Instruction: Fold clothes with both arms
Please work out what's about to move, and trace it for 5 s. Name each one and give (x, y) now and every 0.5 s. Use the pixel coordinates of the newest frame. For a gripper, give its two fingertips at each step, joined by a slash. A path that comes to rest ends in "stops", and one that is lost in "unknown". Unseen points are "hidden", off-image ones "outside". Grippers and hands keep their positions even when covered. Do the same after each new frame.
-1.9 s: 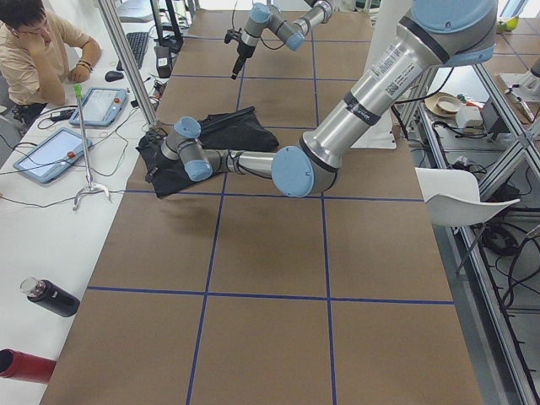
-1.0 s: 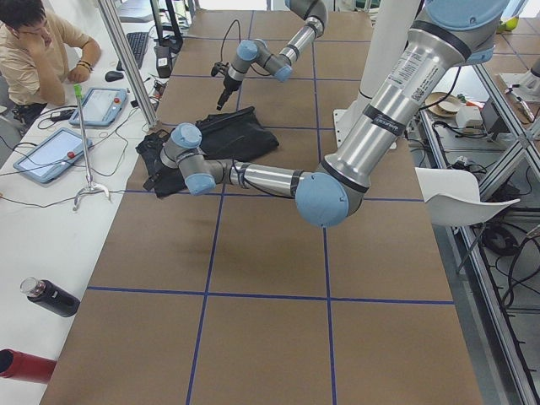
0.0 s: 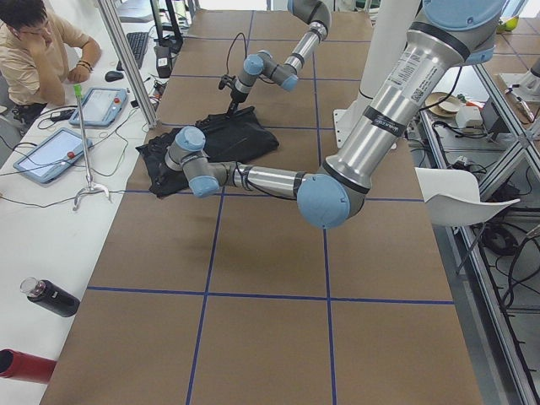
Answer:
black garment: (208, 147) (208, 147) (208, 147) (217, 142) (226, 138) (234, 134) (242, 130) (249, 126) stops
robot's left gripper: (154, 191)/(168, 176) (154, 192)/(169, 176) (155, 192)/(168, 176) (156, 193)/(170, 177) (160, 193)/(173, 176) (161, 192)/(174, 175) (161, 191)/(174, 175) (162, 189)/(176, 173) (163, 189)/(176, 173) (166, 189)/(179, 174) (170, 189)/(183, 173)
robot's right gripper: (227, 120)/(231, 113) (227, 120)/(231, 113) (228, 119)/(230, 115) (229, 117)/(229, 116) (239, 111)/(240, 110) (272, 104)/(272, 103) (281, 97)/(281, 97) (273, 99)/(274, 92) (260, 113)/(261, 99) stops

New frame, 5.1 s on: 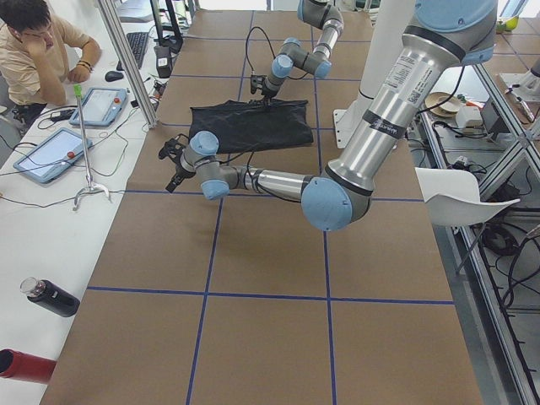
robot's left gripper: (170, 189)/(183, 173) (171, 188)/(184, 173) (171, 188)/(184, 173) (172, 188)/(185, 173) (172, 188)/(185, 173) (173, 187)/(185, 171) (173, 186)/(185, 170) (173, 182)/(186, 166) (173, 177)/(187, 162) (175, 177)/(190, 162) (177, 179)/(192, 163)
robot's right gripper: (263, 111)/(263, 96) (265, 113)/(265, 97) (267, 113)/(266, 97) (267, 110)/(266, 94) (265, 101)/(264, 85) (267, 92)/(266, 76) (264, 88)/(263, 73) (245, 96)/(245, 82) (235, 107)/(236, 93) (236, 110)/(237, 96) (238, 112)/(240, 98)

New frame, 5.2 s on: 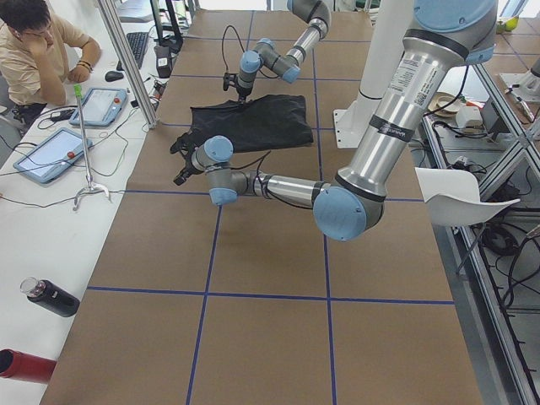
robot's left gripper: (177, 179)/(192, 164) (178, 180)/(192, 164) (180, 181)/(194, 165) (189, 169)/(201, 151) (240, 142)/(245, 123) (287, 141)/(289, 123) (303, 150)/(304, 133) (313, 149)/(313, 135) (312, 144)/(312, 136) stops
robot's right gripper: (240, 112)/(242, 97) (240, 102)/(240, 88) (239, 86)/(238, 72) (242, 77)/(241, 65) (258, 63)/(256, 54) (268, 59)/(265, 52) stops

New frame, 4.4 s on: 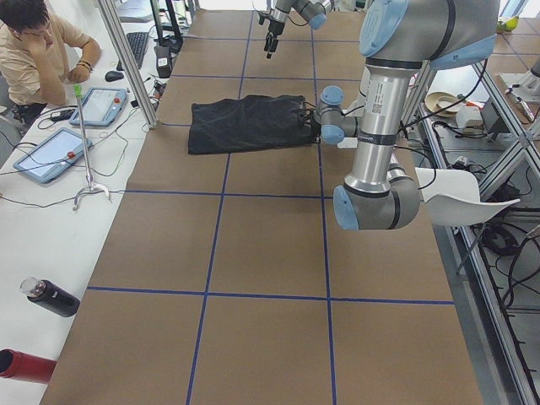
robot's right gripper: (268, 59)/(266, 52) (268, 59)/(265, 52) (267, 59)/(265, 52) (267, 69)/(268, 64) (275, 89)/(281, 85) (278, 100)/(287, 97) (281, 107)/(289, 104) (284, 109)/(291, 105) (285, 110)/(292, 107) (285, 110)/(290, 107) (286, 109)/(287, 108)

